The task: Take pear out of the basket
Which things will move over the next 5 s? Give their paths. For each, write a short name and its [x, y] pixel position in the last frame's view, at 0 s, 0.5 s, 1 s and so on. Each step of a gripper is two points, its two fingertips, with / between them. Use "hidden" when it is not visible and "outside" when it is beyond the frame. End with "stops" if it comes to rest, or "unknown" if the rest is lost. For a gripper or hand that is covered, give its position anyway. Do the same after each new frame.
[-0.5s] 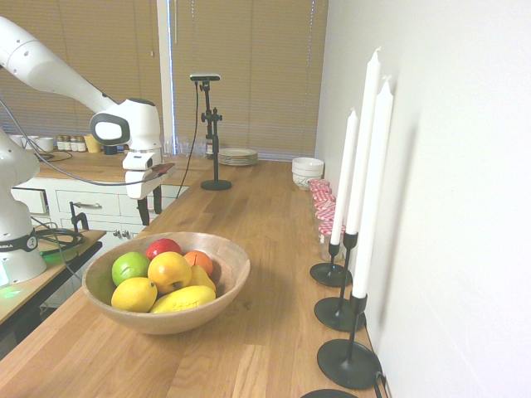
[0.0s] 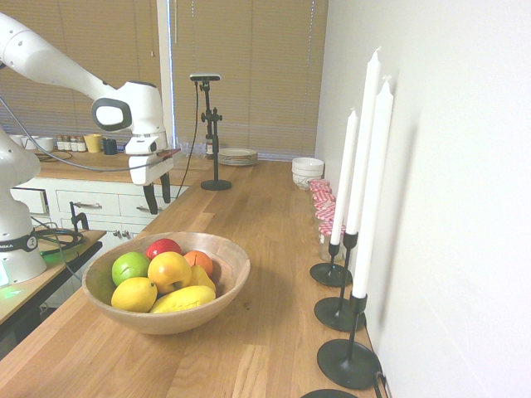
yellow apple-shaped fruit: [169, 273] [169, 273] [169, 273] [169, 273] [170, 273] [170, 273] [171, 273] [175, 254] [193, 174] [202, 164] [203, 191]
robot gripper: [154, 214]/[168, 203] [145, 229]/[169, 216] [136, 245]/[170, 229] [127, 260]/[171, 241] [138, 271]/[179, 251] [148, 281]/[187, 262] [151, 284]/[187, 264] [158, 264]/[188, 245] [182, 184]/[200, 164] [198, 171]/[205, 158] [199, 198]/[206, 185]

